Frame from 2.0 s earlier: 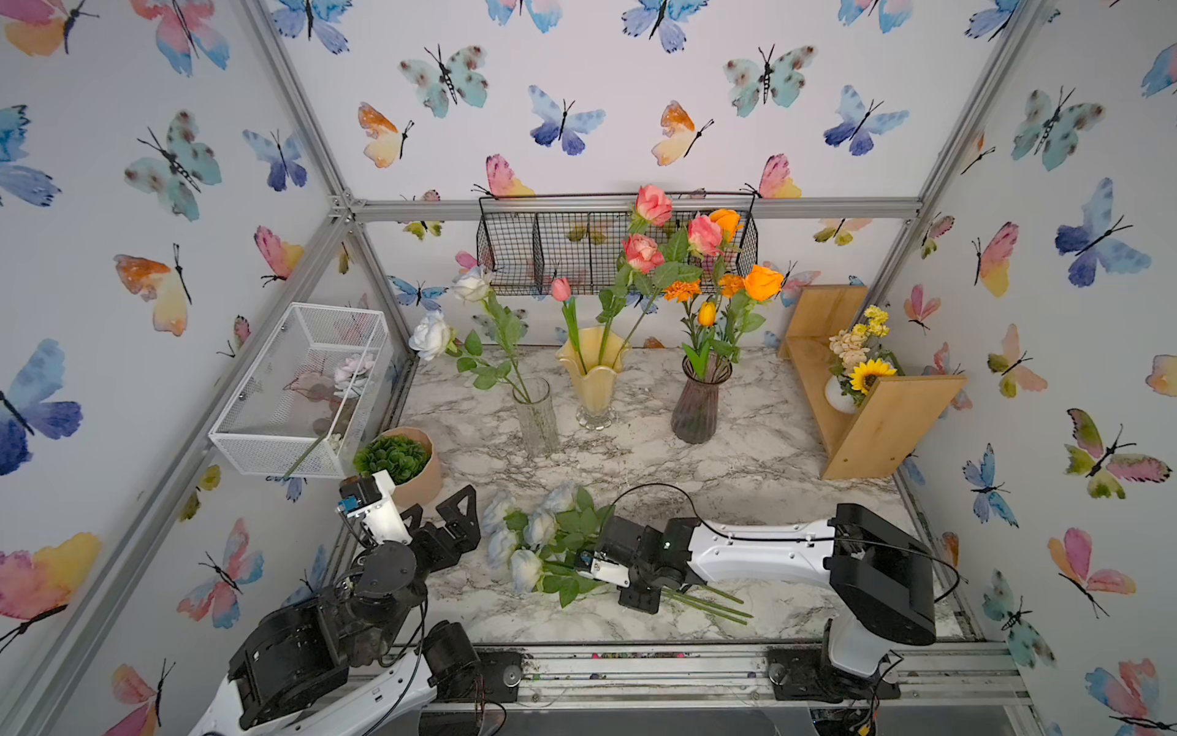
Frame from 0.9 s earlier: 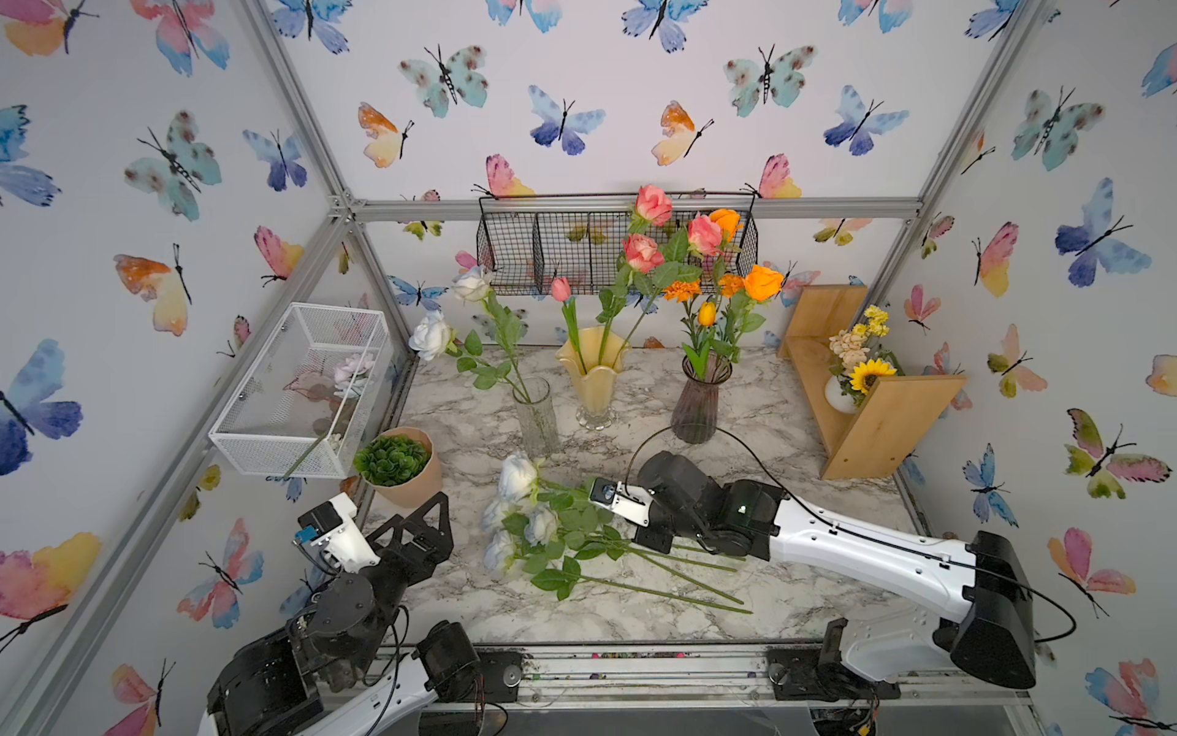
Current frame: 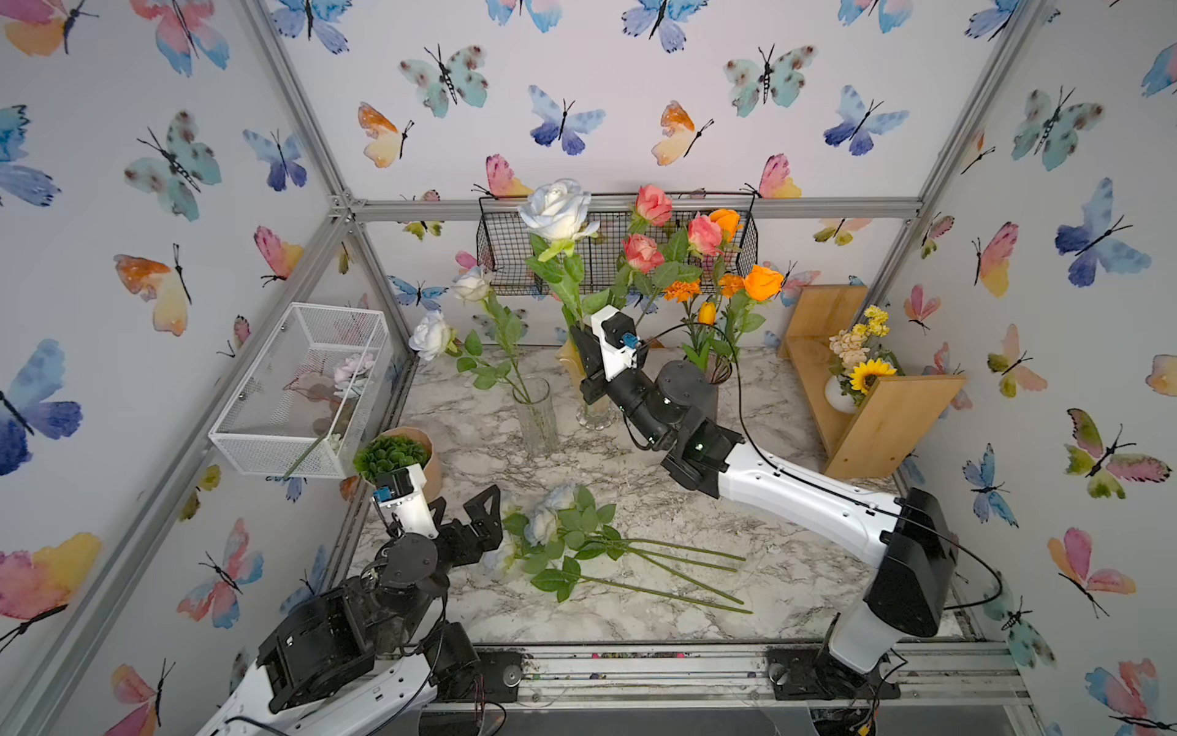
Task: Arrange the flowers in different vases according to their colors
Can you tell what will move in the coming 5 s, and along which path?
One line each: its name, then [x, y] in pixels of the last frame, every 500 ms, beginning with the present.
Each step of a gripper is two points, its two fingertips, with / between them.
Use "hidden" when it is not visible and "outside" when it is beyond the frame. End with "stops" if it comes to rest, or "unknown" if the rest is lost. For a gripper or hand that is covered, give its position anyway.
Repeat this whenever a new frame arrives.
pale blue rose 1: [572, 282] [548, 282] [525, 300] [515, 344] stops
robot's right gripper: [575, 324]/[577, 323] [539, 289]/[541, 288] [523, 317]/[525, 316] [511, 355]/[525, 346] [521, 359]/[549, 344] [578, 428]/[602, 407] [629, 534]/[643, 513] [648, 558]/[655, 542] [646, 556]/[649, 546] [638, 541]/[639, 539] [634, 537]/[638, 527]

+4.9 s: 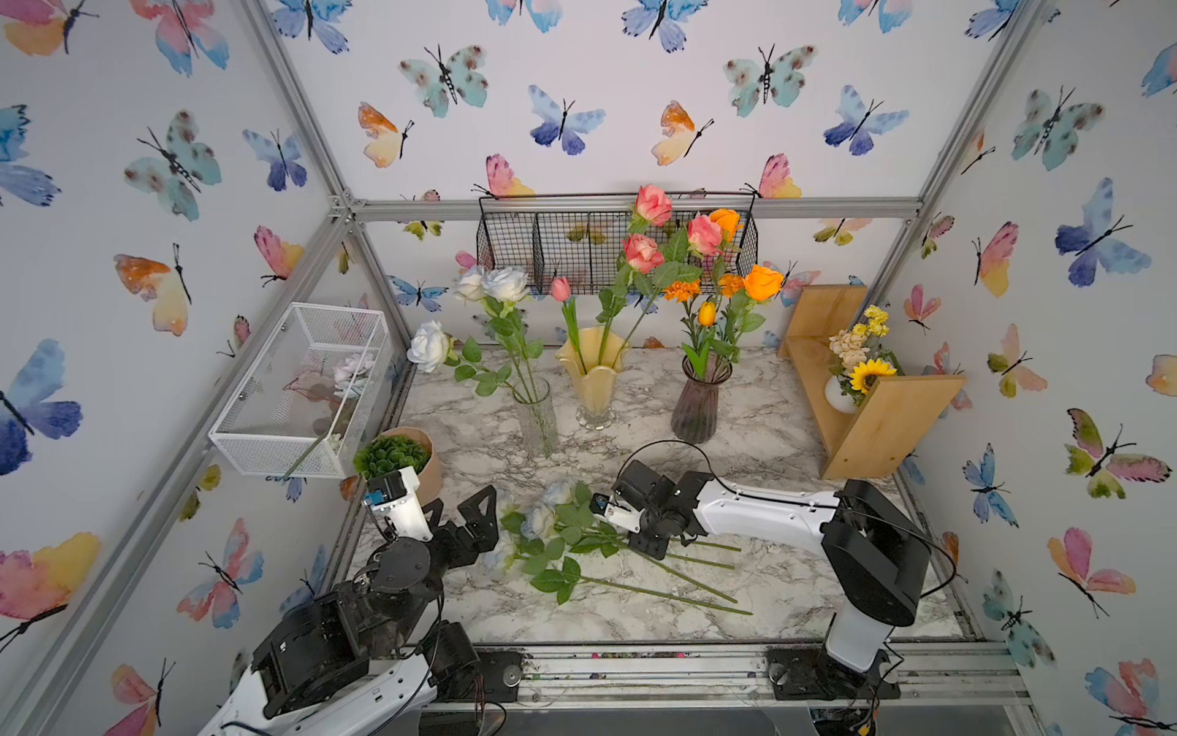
pale blue rose 2: [603, 530] [603, 528] [600, 519] [586, 463] [571, 385] [559, 315] [540, 282] [510, 308] [523, 332] [535, 344] [535, 344]
robot's right gripper: [635, 537]/[638, 528] [631, 539]/[634, 529] [627, 526]/[628, 524] [620, 484]/[621, 482] [610, 419]/[611, 418] [573, 320]/[575, 318] [529, 311]/[531, 310] [516, 332]/[518, 330] [504, 359]/[530, 339] [531, 355]/[560, 333] [595, 480]/[612, 463]

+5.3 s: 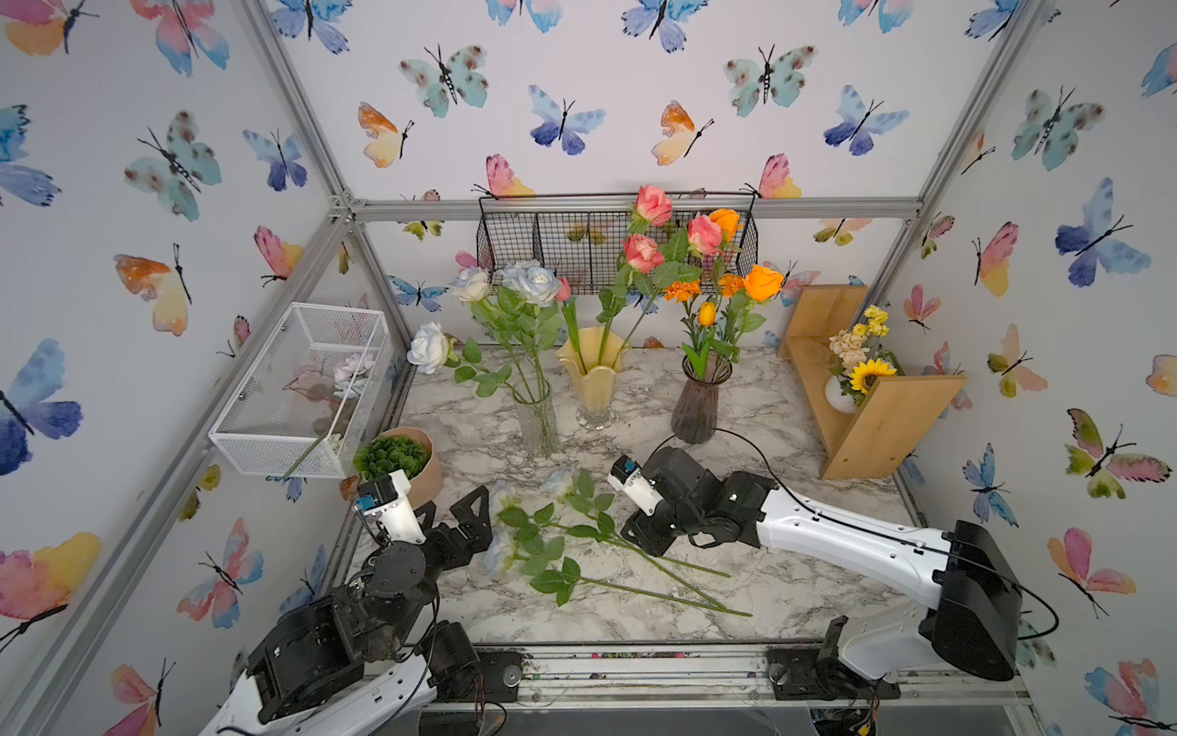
pale blue rose 3: [612, 526] [612, 526] [612, 526] [612, 526] [612, 524] [612, 522] [604, 488] [580, 400] [556, 313] [527, 276] [511, 292]
robot's right gripper: [622, 533]/[634, 519] [620, 556]/[630, 546] [614, 544]/[622, 536] [618, 538]/[623, 533] [618, 537]/[624, 532] [621, 538]/[625, 534] [624, 517]/[624, 517] [614, 464]/[614, 464] [575, 342]/[575, 342] [526, 304]/[526, 304] [508, 298]/[508, 298]

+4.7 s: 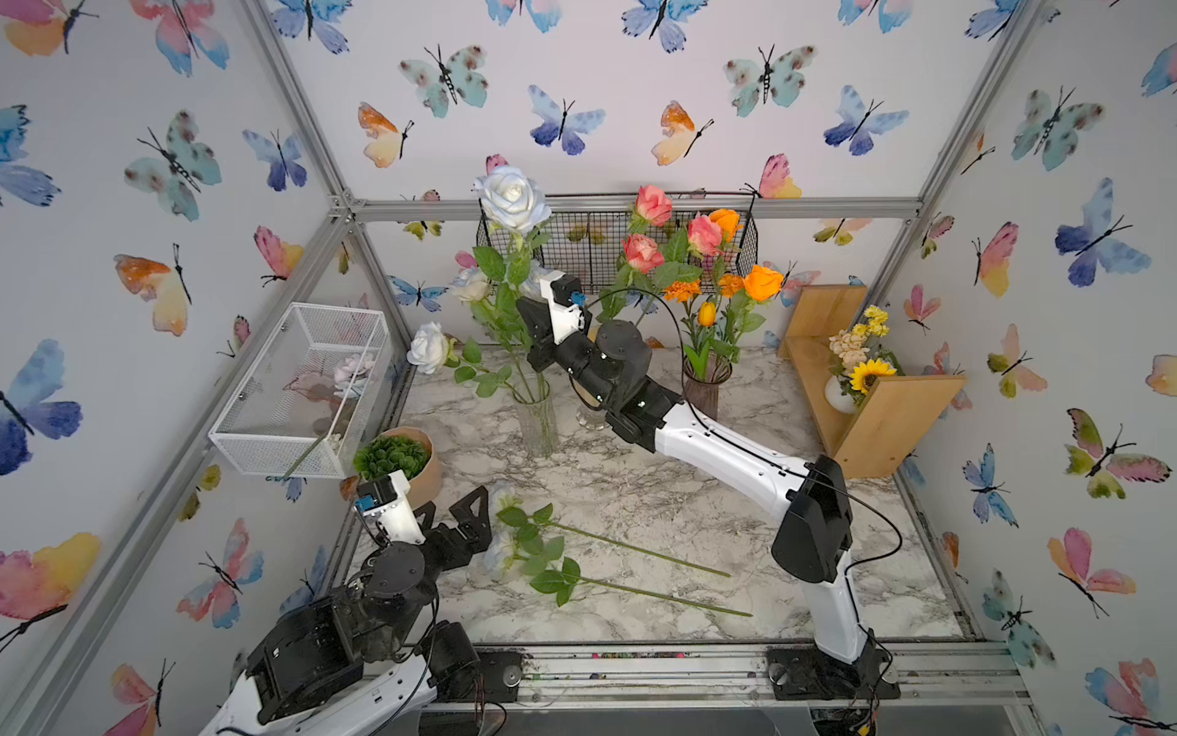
pale blue rose 3: [515, 276] [509, 302] [501, 354] stops
robot's left gripper: [432, 506]/[485, 491] [433, 506]/[485, 491] [432, 505]/[485, 489] [436, 504]/[490, 488] [473, 515]/[520, 494] [521, 555]/[541, 523] [557, 548]/[571, 519] [580, 543]/[590, 521] [583, 538]/[591, 521] stops
robot's right gripper: [517, 296]/[517, 296] [506, 314]/[506, 314] [504, 360]/[519, 351] [528, 351]/[547, 340] [601, 478]/[617, 466] [639, 505]/[656, 495] [653, 512]/[691, 496] [666, 498]/[704, 484] stops

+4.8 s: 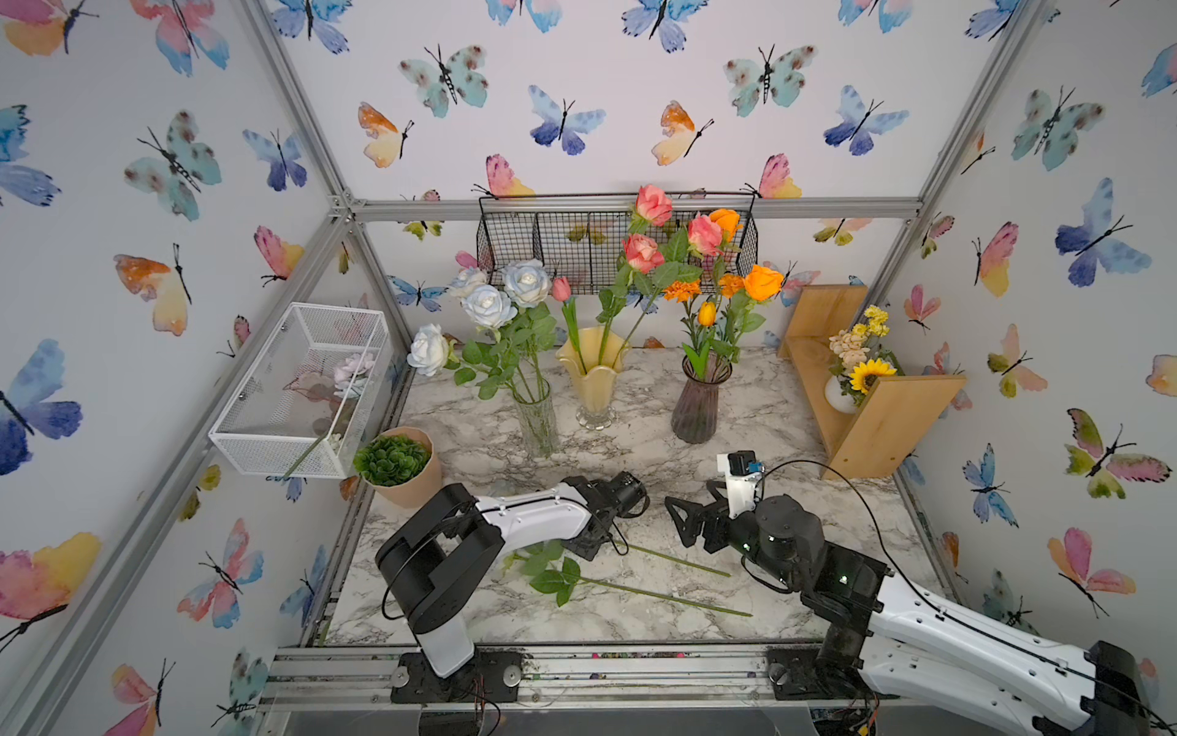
pale blue rose 4: [574, 528] [576, 499] [577, 473] [579, 401] [579, 317] [534, 251] [477, 191] [463, 211] [479, 259] [507, 284] [539, 304]
robot's left gripper: [584, 537]/[590, 526] [591, 527]/[593, 524] [604, 480]/[606, 476] [606, 424]/[609, 421] [592, 366]/[597, 365] [488, 298]/[493, 296] [479, 244]/[485, 242] [481, 255]/[485, 254] [494, 302]/[498, 300] [480, 304]/[527, 289] [455, 301]/[506, 274]
robot's right gripper: [669, 498]/[707, 485] [671, 497]/[710, 484] [679, 495]/[718, 483] [713, 476]/[750, 469] [711, 476]/[749, 469] [698, 471]/[736, 466] [684, 472]/[724, 466] [675, 475]/[716, 468] [674, 473]/[716, 466] [673, 467]/[715, 460] [650, 469]/[692, 456]

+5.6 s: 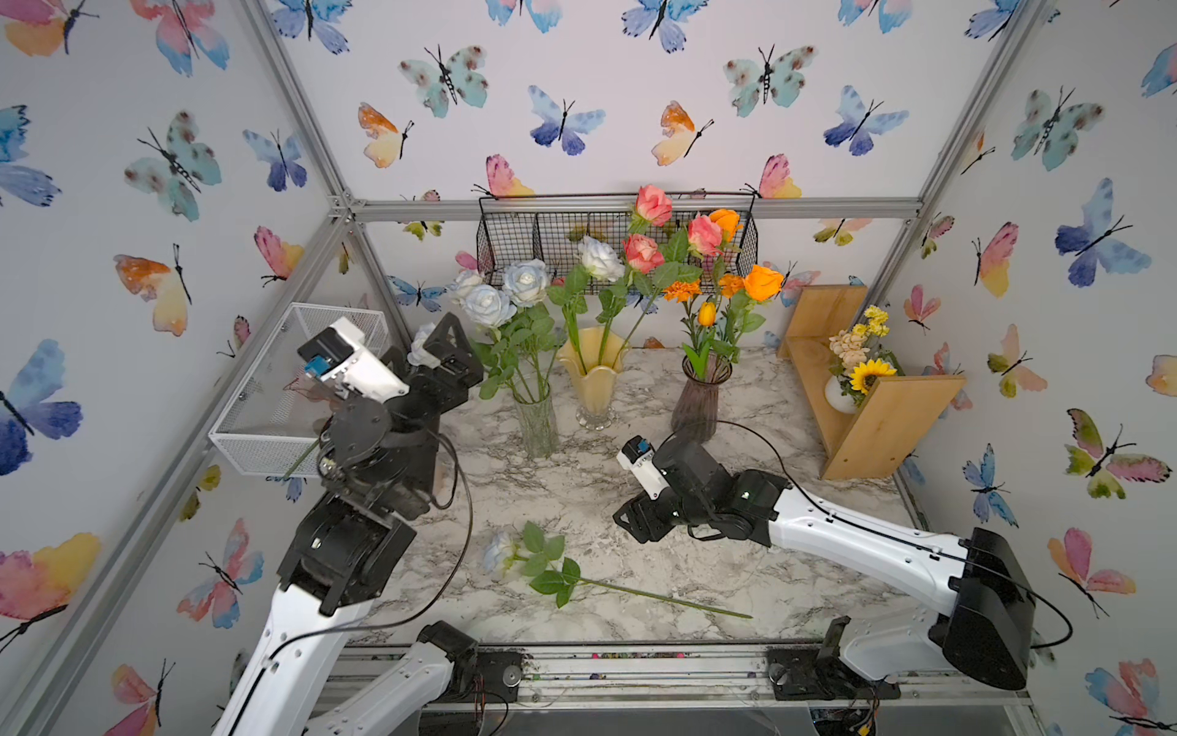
pale blue rose 5: [583, 578] [583, 577] [583, 576] [584, 574] [584, 573] [583, 574] [583, 574] [587, 565] [596, 497] [608, 384] [619, 271]
robot's left gripper: [396, 352]/[451, 318] [380, 450]/[440, 424] [389, 486]/[450, 466] [399, 491]/[459, 472] [416, 486]/[474, 469] [459, 483]/[511, 475] [464, 483]/[515, 476] [463, 484]/[514, 476] [462, 484]/[512, 476] [459, 484]/[509, 476] [480, 482]/[529, 477]
robot's right gripper: [615, 517]/[637, 500] [614, 566]/[631, 544] [588, 590]/[597, 572] [589, 599]/[595, 585] [585, 593]/[592, 577] [588, 588]/[596, 569] [592, 590]/[599, 573] [594, 578]/[595, 577] [635, 501]/[636, 500] [644, 386]/[646, 385] [597, 301]/[598, 300]

